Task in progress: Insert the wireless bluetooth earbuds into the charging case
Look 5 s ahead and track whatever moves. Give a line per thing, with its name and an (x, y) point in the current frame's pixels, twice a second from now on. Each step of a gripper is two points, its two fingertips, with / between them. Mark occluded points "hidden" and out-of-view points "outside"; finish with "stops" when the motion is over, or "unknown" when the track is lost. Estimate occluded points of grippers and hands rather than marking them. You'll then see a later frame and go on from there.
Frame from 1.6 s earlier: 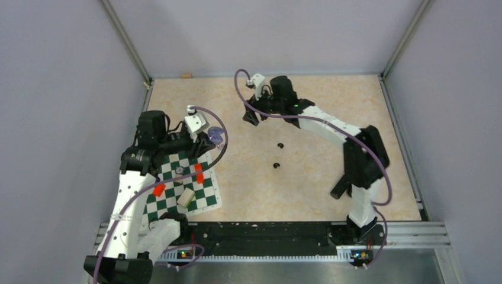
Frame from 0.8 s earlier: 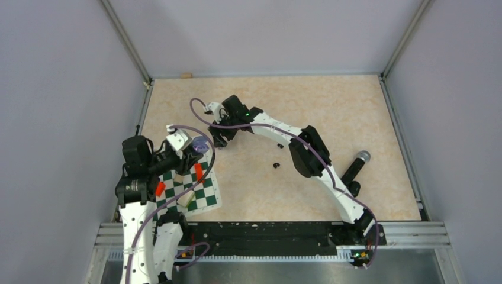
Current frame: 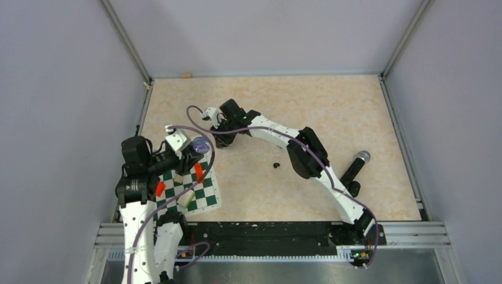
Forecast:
purple charging case: (201, 144) (213, 149) (225, 153) (231, 155) stops
purple earbud: hidden hidden (288, 124) (317, 137) (322, 141) hidden (320, 140) (320, 140) hidden (310, 149) (306, 150)
robot's left gripper: (198, 149)/(203, 154) (200, 149)/(205, 155) (223, 159)/(226, 164) stops
robot's right gripper: (217, 148)/(218, 145) (227, 142)/(228, 140) (290, 121)/(292, 120) (320, 135)/(324, 135) (318, 138)/(324, 138) (310, 146)/(316, 146) (310, 133)/(316, 132) (314, 136)/(321, 135) (314, 140)/(321, 140) (310, 146)/(316, 146) (308, 146)/(313, 146)

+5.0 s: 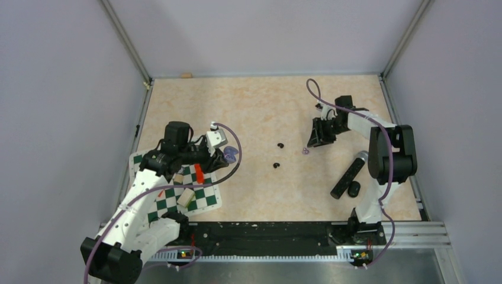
robot's right gripper: (308, 146)/(313, 146) (297, 143)/(302, 140) (297, 150)/(301, 147) (300, 153)/(304, 150) (300, 153)/(305, 150) (299, 155)/(304, 152) (301, 156)/(305, 153) (302, 154)/(306, 150) (302, 151)/(307, 148) stops

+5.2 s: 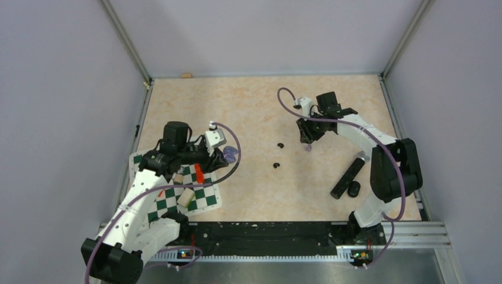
purple earbud: (308, 147) (308, 147) hidden hidden hidden hidden hidden (297, 153) hidden (295, 147) (295, 148)
robot's right gripper: (302, 141)/(307, 137) (312, 139)/(318, 136) (311, 145)/(316, 142) (302, 156)/(306, 153) (303, 158)/(306, 150) (306, 164)/(306, 154) (301, 163)/(300, 157) (300, 159)/(299, 155) (301, 158)/(300, 153) (298, 154)/(298, 152) (294, 154)/(294, 154)

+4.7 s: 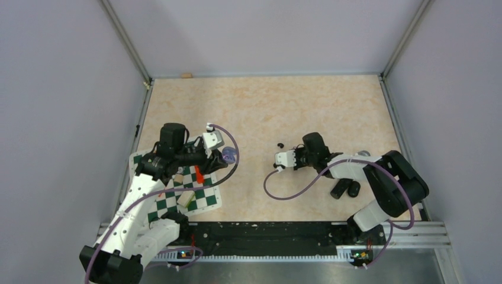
purple charging case: (228, 155) (229, 156) (230, 156) (240, 152) (250, 154) (256, 155) (260, 154) stops
purple earbud: (295, 147) (295, 148) (294, 148) (285, 147) (275, 157) (269, 161) (267, 161) (266, 161) (266, 161) hidden hidden
robot's left gripper: (225, 158)/(227, 164) (225, 158)/(227, 165) (226, 159)/(228, 166) (234, 156)/(236, 162) (243, 155)/(243, 162) (247, 158)/(248, 164) (253, 157)/(254, 163) stops
robot's right gripper: (296, 153)/(296, 152) (292, 154)/(292, 153) (295, 150)/(295, 150) (288, 149)/(288, 149) (273, 159)/(273, 159) (271, 163)/(271, 163) (268, 164)/(268, 163) stops

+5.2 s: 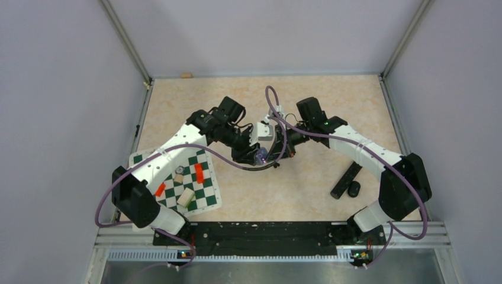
robot's right gripper: (266, 160)/(266, 160) (265, 160)/(265, 160) (265, 162)/(265, 162) (265, 164)/(265, 164) (266, 165)/(266, 165) (265, 166)/(265, 166) (268, 162)/(268, 162) (272, 157)/(272, 157) stops

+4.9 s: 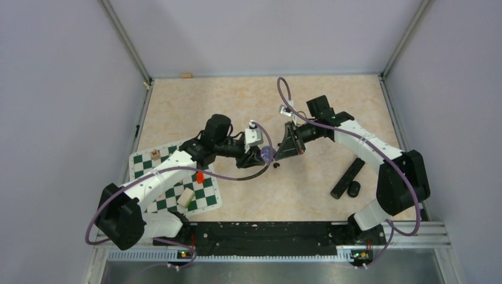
purple charging case: (267, 154) (267, 154) (267, 154) (266, 154) (265, 153) (248, 145) (242, 148) stops
purple earbud: (274, 159) (273, 160) (273, 160) (277, 165) (293, 175) (297, 177) stops
robot's left gripper: (264, 157)/(265, 163) (264, 157)/(265, 164) (263, 156)/(264, 163) (263, 156)/(264, 163) (262, 157)/(263, 163) (244, 144)/(246, 151) (240, 151)/(241, 158) stops
robot's right gripper: (274, 158)/(274, 158) (273, 159)/(273, 159) (273, 159)/(273, 159) (271, 159)/(271, 159) (271, 159)/(271, 159) (289, 159)/(289, 154) (297, 165)/(298, 162) (299, 170)/(301, 167) (297, 172)/(299, 169) (297, 177)/(299, 175) (297, 177)/(299, 175)

